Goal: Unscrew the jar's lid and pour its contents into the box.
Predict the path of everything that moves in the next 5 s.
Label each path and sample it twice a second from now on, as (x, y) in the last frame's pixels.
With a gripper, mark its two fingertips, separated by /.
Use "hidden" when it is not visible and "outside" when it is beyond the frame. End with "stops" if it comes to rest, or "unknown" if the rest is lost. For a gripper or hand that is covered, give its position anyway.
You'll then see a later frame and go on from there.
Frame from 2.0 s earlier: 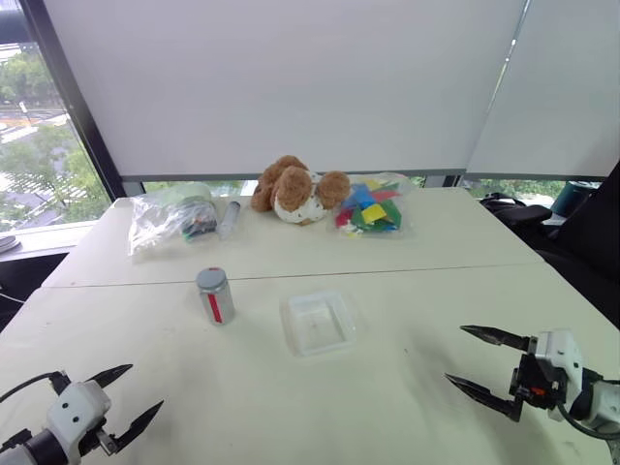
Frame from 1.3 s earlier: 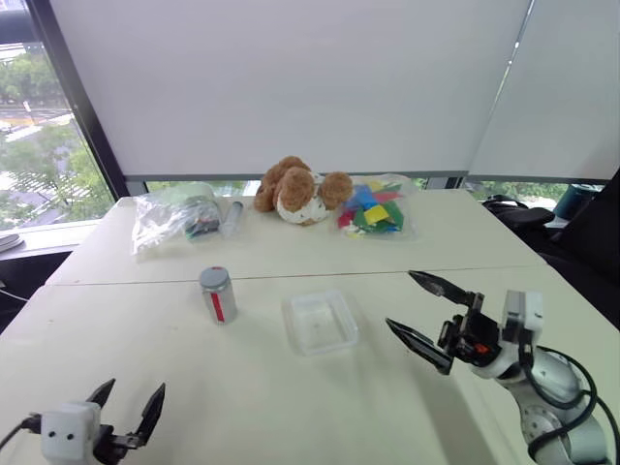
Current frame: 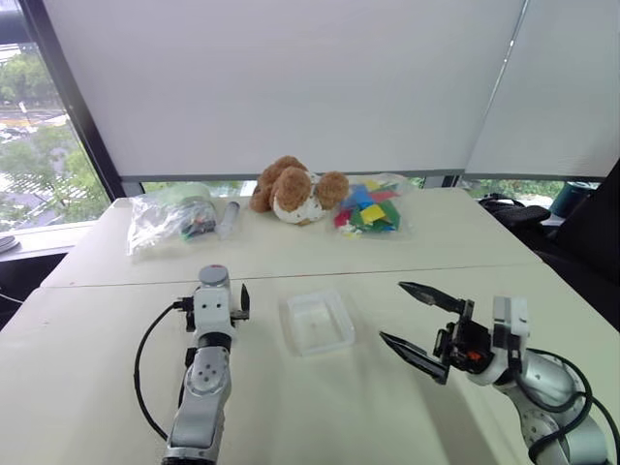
silver jar with red stripe: (218, 295) (245, 302) (273, 308) (297, 315) (308, 330) (319, 345) (304, 334) (294, 321) (299, 321) stops
gray jar lid with red mark: (214, 276) (242, 279) (270, 281) (295, 286) (308, 300) (321, 315) (304, 305) (292, 294) (298, 294) stops
left gripper: (197, 285)/(244, 283) (234, 288)/(268, 295) (271, 291)/(291, 308) (303, 294)/(313, 320) (314, 307)/(323, 340) (325, 319)/(333, 361) (310, 312)/(318, 347) (300, 301)/(308, 331) (305, 301)/(314, 331) stops
right gripper: (398, 283)/(379, 331) (364, 271)/(344, 317) (329, 260)/(310, 303) (300, 251)/(280, 290) (296, 274)/(292, 315) (292, 297)/(305, 340) (316, 268)/(328, 320) (321, 256)/(325, 308) (311, 259)/(310, 309) (300, 262)/(296, 309) (321, 261)/(316, 304)

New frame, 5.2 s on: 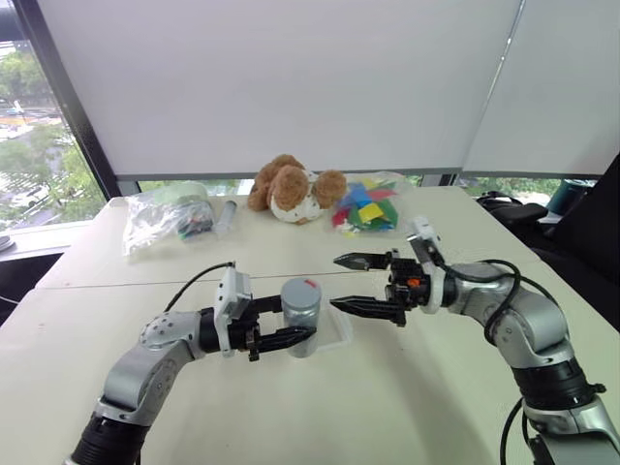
right gripper: (332, 261)/(328, 301) (293, 264)/(288, 311) (288, 263)/(284, 308) (304, 264)/(306, 308) (310, 262)/(311, 305) (308, 268)/(309, 311) (307, 275)/(307, 317) (304, 275)/(304, 319) (294, 273)/(294, 321) stops

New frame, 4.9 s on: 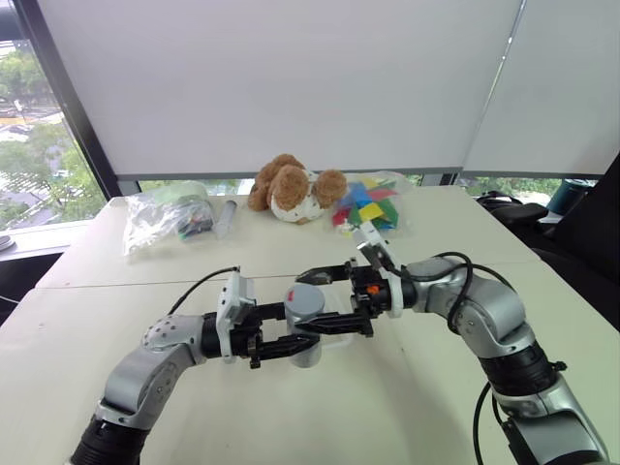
silver jar with red stripe: (305, 328) (304, 330) (302, 332) (288, 321) (275, 311) (264, 293) (269, 273) (290, 270) (304, 269) (309, 266) (222, 248)
gray jar lid with red mark: (304, 300) (303, 302) (302, 303) (364, 308) (427, 314) (466, 327) (465, 329) (468, 330) (471, 330) (471, 330) (465, 329)
left gripper: (311, 309)/(321, 338) (310, 310)/(320, 340) (309, 312)/(318, 342) (294, 303)/(304, 330) (280, 293)/(290, 318) (270, 276)/(280, 298) (276, 257)/(283, 281) (296, 261)/(304, 272) (309, 267)/(318, 267) (313, 266)/(323, 266) (210, 240)/(239, 252)
right gripper: (294, 280)/(294, 325) (291, 280)/(290, 320) (286, 283)/(287, 316) (354, 290)/(348, 315) (422, 296)/(409, 314) (470, 292)/(446, 312) (454, 297)/(431, 331) (443, 306)/(421, 343) (440, 307)/(417, 342) (433, 306)/(409, 340) (411, 294)/(396, 340)

